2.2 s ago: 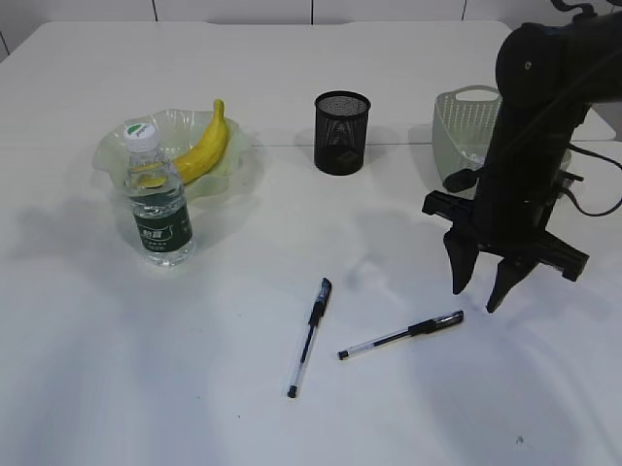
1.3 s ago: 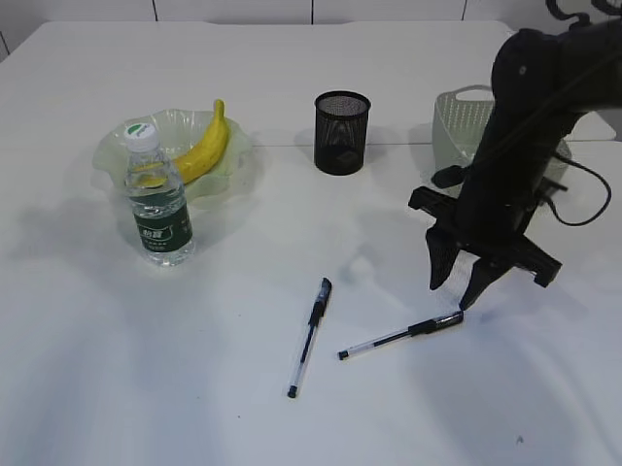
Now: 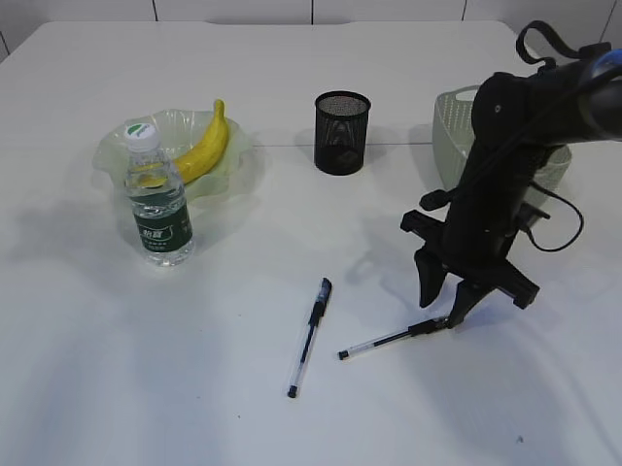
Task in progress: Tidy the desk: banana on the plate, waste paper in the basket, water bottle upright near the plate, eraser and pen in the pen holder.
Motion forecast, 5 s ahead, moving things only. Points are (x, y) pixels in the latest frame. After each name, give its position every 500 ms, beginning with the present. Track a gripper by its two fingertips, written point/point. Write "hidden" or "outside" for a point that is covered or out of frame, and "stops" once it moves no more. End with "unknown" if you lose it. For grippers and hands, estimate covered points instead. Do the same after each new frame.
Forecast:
robot's right gripper: (426, 305)/(450, 323) (424, 305)/(448, 323) (426, 305)/(450, 323) (421, 318)/(445, 335) (415, 323)/(440, 340) (415, 323)/(440, 340) (414, 320)/(438, 337) (409, 309)/(432, 326) (409, 309)/(432, 326) (414, 312)/(429, 323) (415, 312)/(429, 322)

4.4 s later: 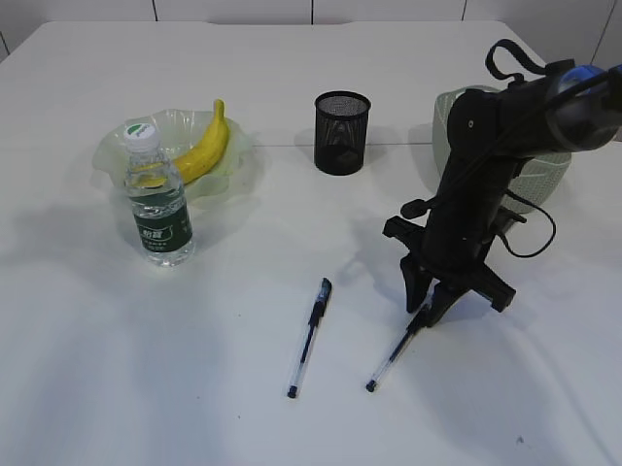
black-capped clear pen: (401, 344) (400, 341) (398, 338) (398, 328) (403, 304) (401, 260) (392, 207) (384, 154) (371, 98) (363, 56) (351, 49)
robot's right gripper: (413, 311)/(430, 324) (414, 312)/(429, 322) (417, 314)/(427, 320) (419, 307)/(429, 314) (411, 275)/(420, 280) (415, 246)/(425, 250) (413, 187)/(422, 189) (387, 120)/(396, 122) (372, 59)/(381, 60) (363, 25)/(370, 26) (354, 18)/(362, 18)

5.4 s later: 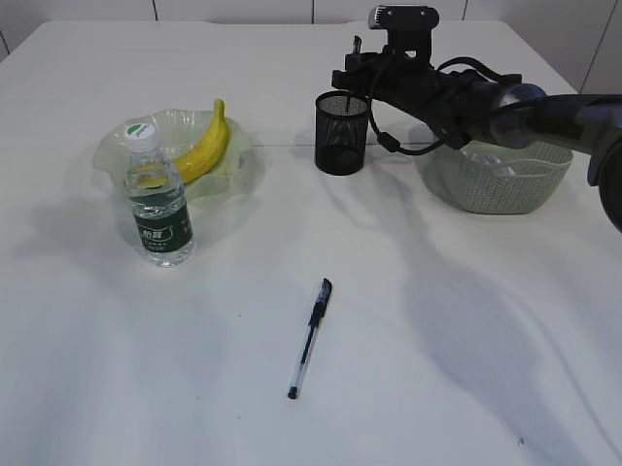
black-capped clear pen: (350, 91) (348, 94) (350, 109) stops
robot's right gripper: (350, 61)/(357, 60) (348, 65)/(356, 63) (339, 61)/(358, 57) outside outside (373, 25)/(385, 28) (345, 108)/(347, 109) (307, 121)/(312, 124) (276, 128)/(296, 138) (283, 133)/(304, 140) (302, 135)/(323, 138)

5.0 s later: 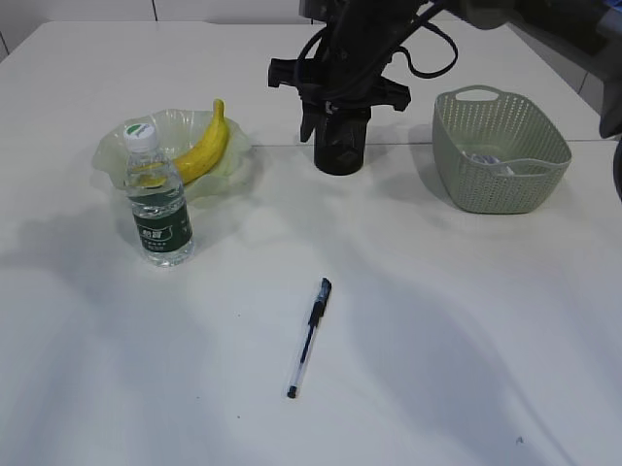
robot's right gripper: (303, 135)/(324, 138) (288, 124)/(310, 130) (360, 166)/(384, 166) (347, 245)/(371, 249) (333, 280)/(356, 285) (308, 281)/(331, 290) (306, 298)/(330, 306) (309, 296)/(333, 303) (313, 294)/(336, 300) (308, 303)/(332, 311) (310, 303)/(334, 310)

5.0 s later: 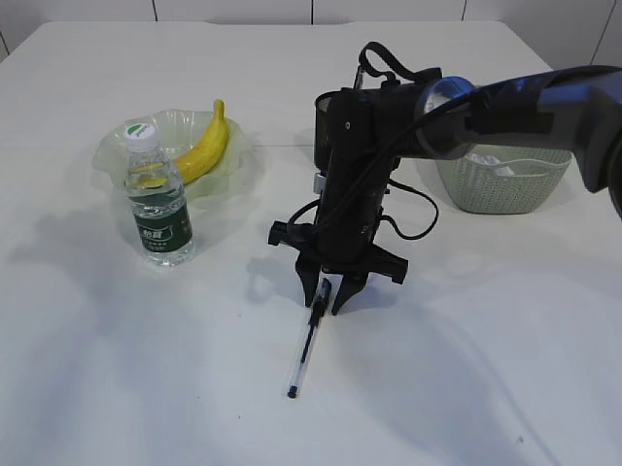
black-capped clear pen: (310, 338) (312, 340) (318, 342) (325, 312) (331, 247) (342, 147) (358, 45) (355, 10) (350, 41) (348, 75) (346, 96)
robot's right gripper: (309, 303)/(333, 310) (320, 308)/(341, 313) (326, 311)/(336, 313) (328, 301)/(335, 303) (321, 224)/(328, 225) (340, 104)/(347, 105) outside outside outside (348, 33)/(353, 33) (345, 58)/(351, 58)

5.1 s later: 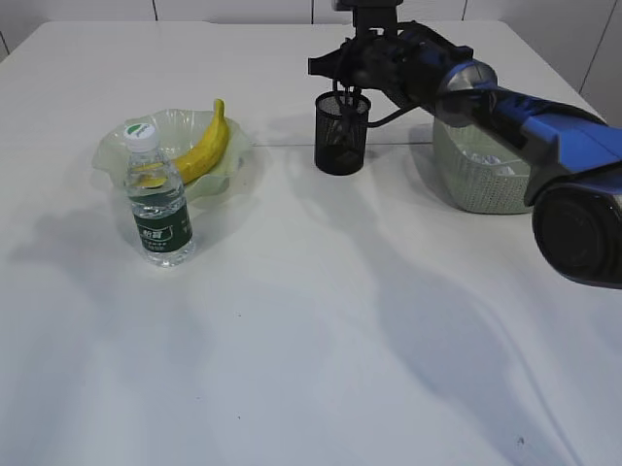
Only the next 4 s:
black-capped clear pen: (346, 99) (345, 101) (344, 102) (343, 107) (344, 113) stops
robot's right gripper: (345, 61)/(351, 61) (343, 60)/(348, 60) (341, 59)/(350, 59) (336, 58)/(354, 58) (338, 38)/(357, 38) outside outside outside outside

